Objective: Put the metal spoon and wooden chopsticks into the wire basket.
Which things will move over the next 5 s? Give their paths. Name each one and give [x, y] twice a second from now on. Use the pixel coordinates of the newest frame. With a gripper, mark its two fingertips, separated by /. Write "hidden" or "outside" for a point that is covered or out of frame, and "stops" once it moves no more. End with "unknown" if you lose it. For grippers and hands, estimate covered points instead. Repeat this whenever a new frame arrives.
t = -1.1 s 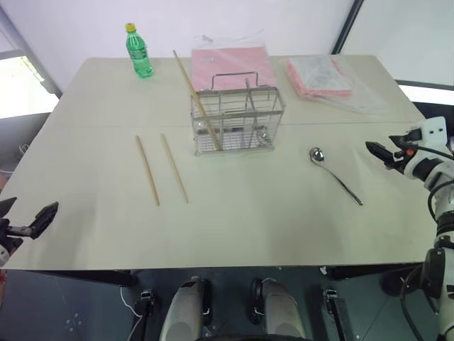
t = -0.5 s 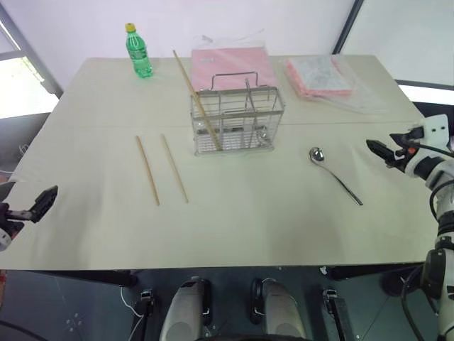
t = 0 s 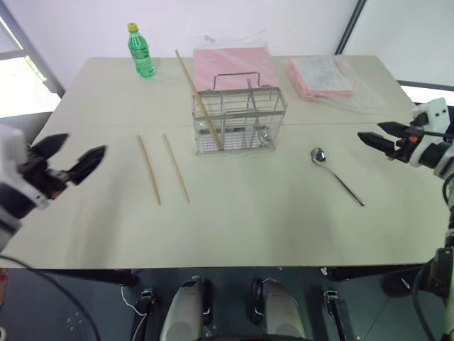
metal spoon: [335, 175] [335, 175] [335, 175] [334, 157] [333, 69] [274, 37] [266, 68] [263, 95] [265, 107] [275, 107] [275, 107]
left gripper: [70, 134]/[106, 146] [204, 140]/[225, 173] [224, 130]/[244, 166] [222, 126]/[243, 162] [213, 112]/[235, 146] [209, 104]/[233, 136] [179, 100]/[207, 120] [142, 101]/[174, 104] [111, 135]/[137, 135] [130, 147]/[149, 148] [138, 146]/[143, 146]
right gripper: [358, 134]/[377, 124] [331, 170]/[344, 157] [317, 174]/[329, 166] [322, 150]/[325, 148] [328, 60]/[331, 58] [272, 12]/[275, 10] [279, 30]/[286, 29] [298, 33]/[309, 32] [294, 120]/[298, 100] [282, 153]/[285, 129] [281, 152]/[286, 128]

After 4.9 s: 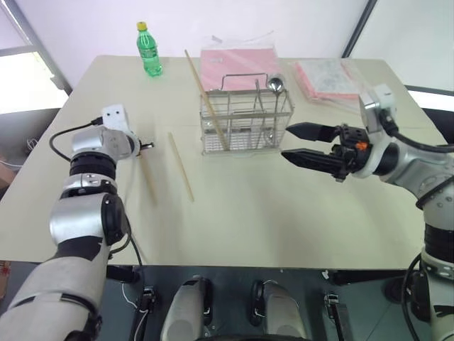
wooden chopstick: [146, 170] [138, 113] [157, 37] [206, 63] [220, 88] stops
wooden chopstick: [181, 167] [182, 166] [183, 166] [183, 166] [183, 166] [183, 166] [183, 166] [176, 168] [151, 50] [214, 54] [223, 92]
left gripper: [138, 146]/[143, 146] [119, 87]/[125, 87] [128, 0]/[134, 0] [186, 3]/[203, 1] [182, 27]/[220, 22] [150, 121]/[177, 121] [166, 140]/[189, 140] [170, 143]/[175, 143] [123, 1]/[129, 0] [202, 4]/[212, 4] [193, 27]/[219, 31]
right gripper: [281, 153]/[285, 129] [285, 149]/[291, 127] [292, 145]/[301, 125] [297, 141]/[307, 123] [298, 141]/[308, 123] [287, 150]/[295, 130] [290, 148]/[299, 128] [292, 147]/[303, 128] [293, 141]/[302, 122] [295, 140]/[305, 122] [300, 138]/[312, 121]

